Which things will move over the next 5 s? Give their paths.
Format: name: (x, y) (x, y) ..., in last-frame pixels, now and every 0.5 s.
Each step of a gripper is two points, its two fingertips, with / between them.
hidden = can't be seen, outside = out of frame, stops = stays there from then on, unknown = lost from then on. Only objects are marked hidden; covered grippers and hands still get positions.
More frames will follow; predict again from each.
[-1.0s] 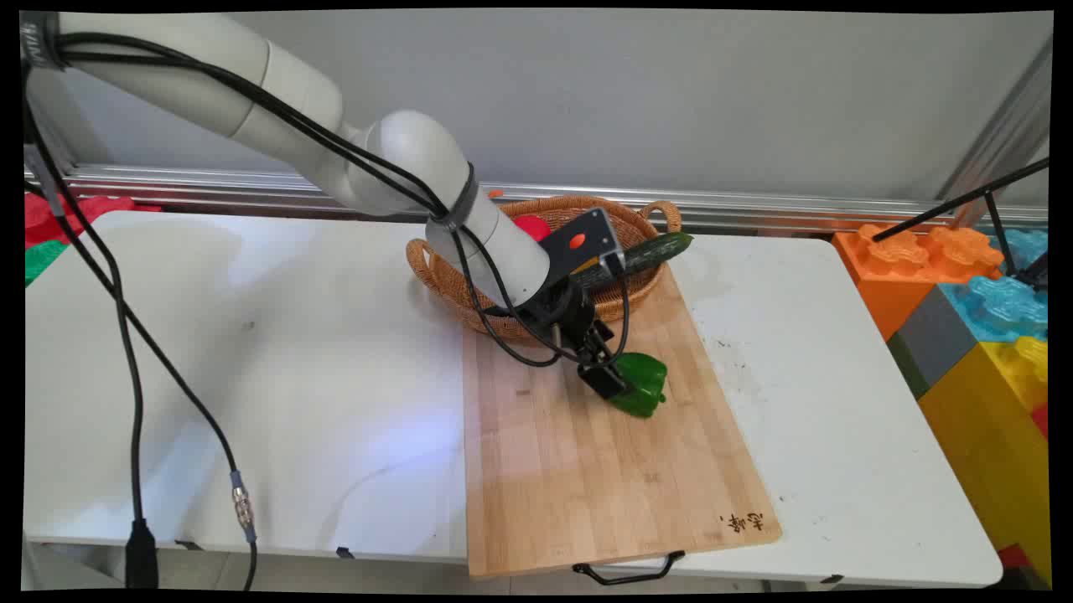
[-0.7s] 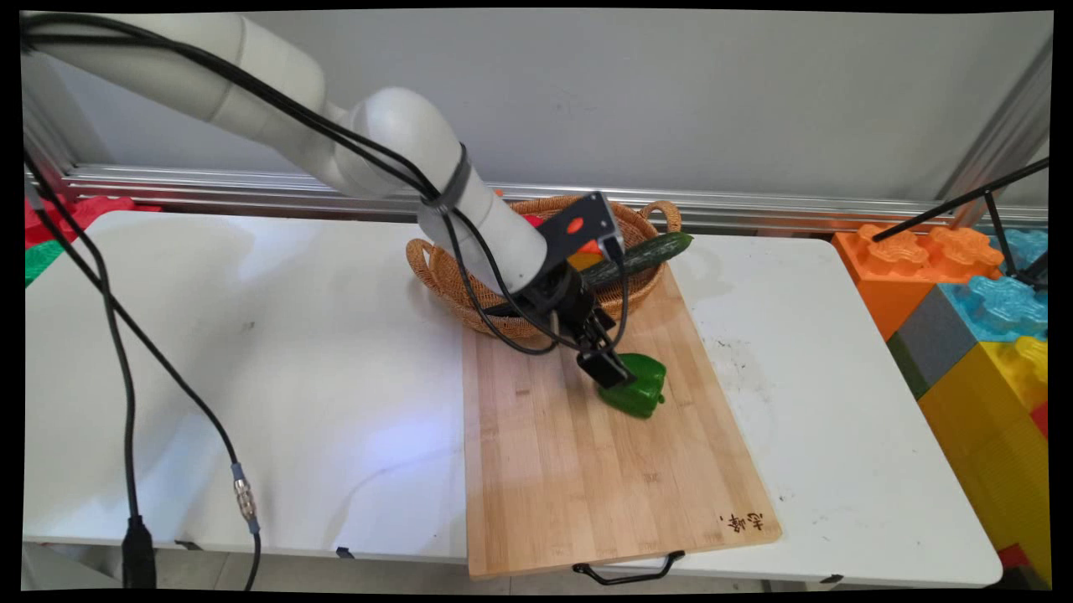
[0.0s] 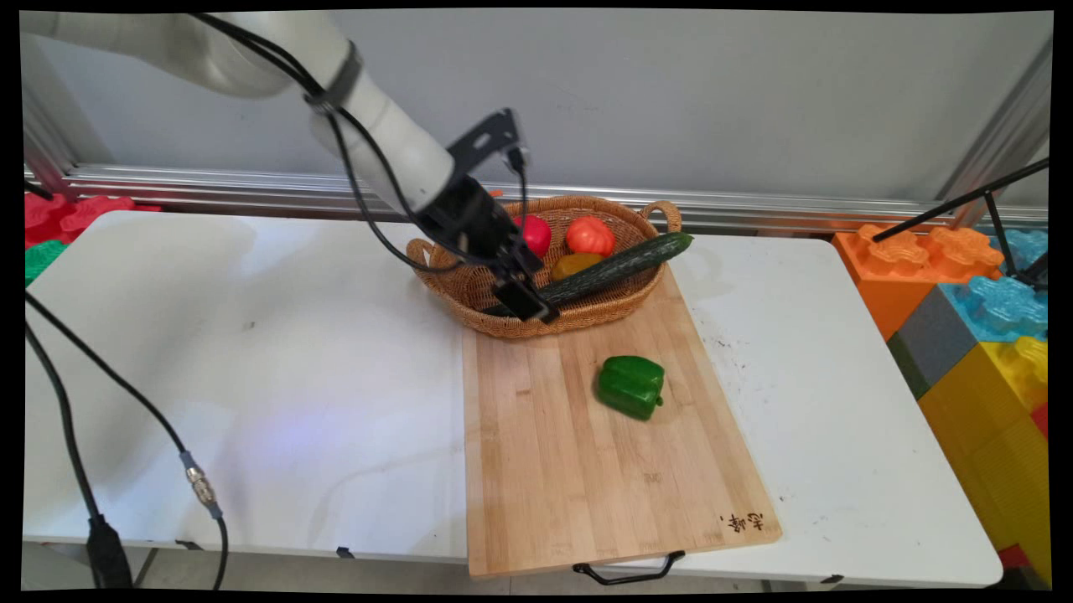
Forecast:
long green cucumber: (593, 276) (593, 276) (593, 276) (593, 276) (592, 275) (589, 262) (620, 230) (652, 244) (646, 317) (630, 387) (621, 433)
black robot gripper: (543, 320)/(545, 278) (501, 276)/(500, 237) (516, 276)/(511, 246) (548, 303)/(535, 273) (554, 305)/(544, 279) (552, 291)/(544, 269) (579, 265)/(571, 242) (601, 285)/(594, 259) (582, 352)/(579, 322) (558, 410)/(560, 376) (549, 447)/(556, 415)

